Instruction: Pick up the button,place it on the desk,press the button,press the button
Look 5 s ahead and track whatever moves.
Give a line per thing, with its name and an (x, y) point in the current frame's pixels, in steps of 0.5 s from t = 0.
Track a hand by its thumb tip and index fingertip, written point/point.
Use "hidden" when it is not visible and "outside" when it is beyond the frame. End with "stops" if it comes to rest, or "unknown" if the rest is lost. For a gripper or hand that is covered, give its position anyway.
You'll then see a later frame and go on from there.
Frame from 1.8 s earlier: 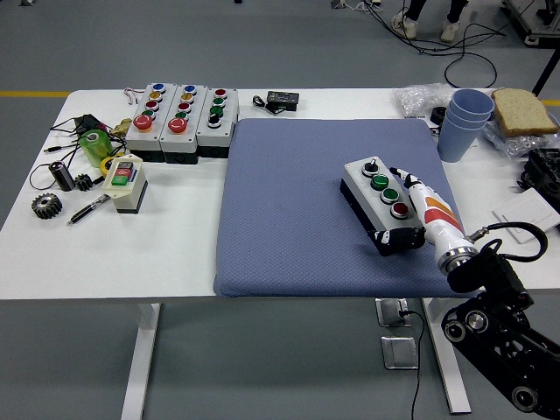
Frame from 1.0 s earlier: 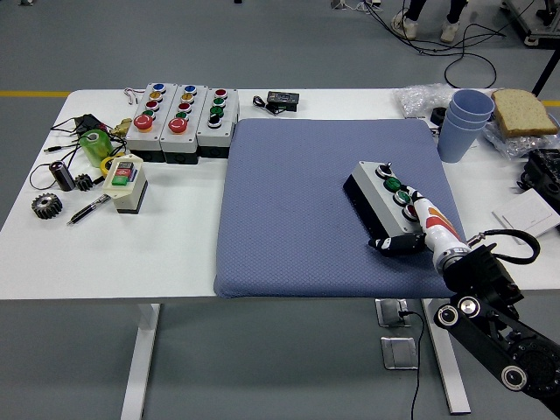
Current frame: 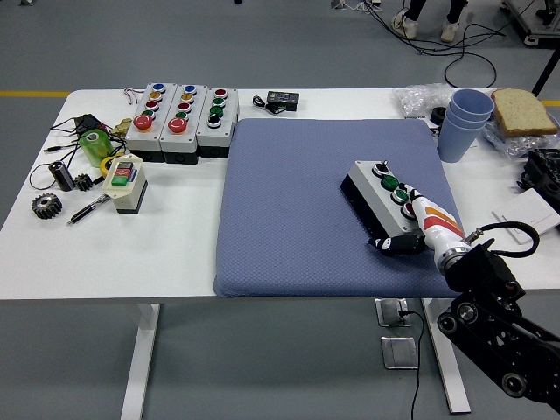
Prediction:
grey four-button control box: (381, 207) (355, 206) (340, 206) (341, 202) (335, 201) (325, 222) (329, 227) (336, 229) (343, 224) stops
white and black robot hand: (369, 241)/(398, 185) (356, 231)/(368, 179) (350, 225)/(351, 177) (356, 225)/(357, 174) (356, 228)/(355, 174) (348, 244)/(342, 194) (354, 249)/(347, 201) (362, 254)/(353, 196) (369, 239)/(362, 175) (376, 224)/(369, 160) (382, 222)/(375, 173)

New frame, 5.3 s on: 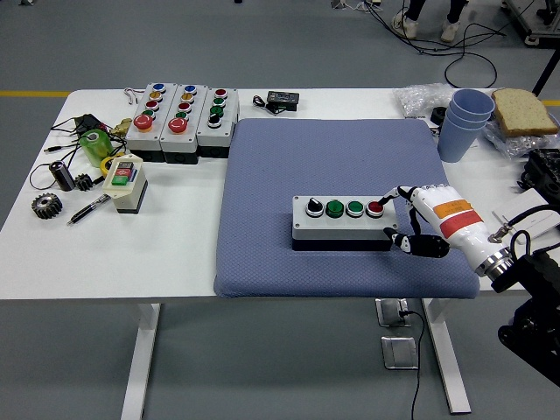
white and black robot hand: (385, 230)/(379, 204) (383, 234)/(379, 207) (377, 232)/(374, 205) (374, 235)/(372, 206) (358, 228)/(354, 203) (348, 233)/(343, 206) (352, 237)/(347, 210) (355, 230)/(351, 205) (356, 226)/(353, 203) (355, 228)/(355, 205) (367, 216)/(369, 191)

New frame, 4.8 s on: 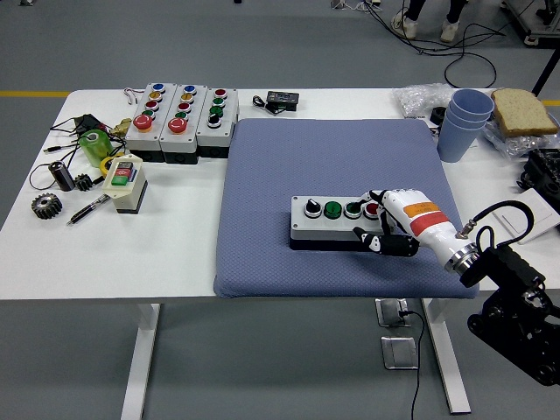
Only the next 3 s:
white and black robot hand: (354, 229)/(355, 207) (387, 196)/(389, 169) (422, 197)/(430, 172) (494, 213)/(487, 179) (509, 207)/(495, 176) (513, 202)/(494, 172) (507, 200)/(486, 169)

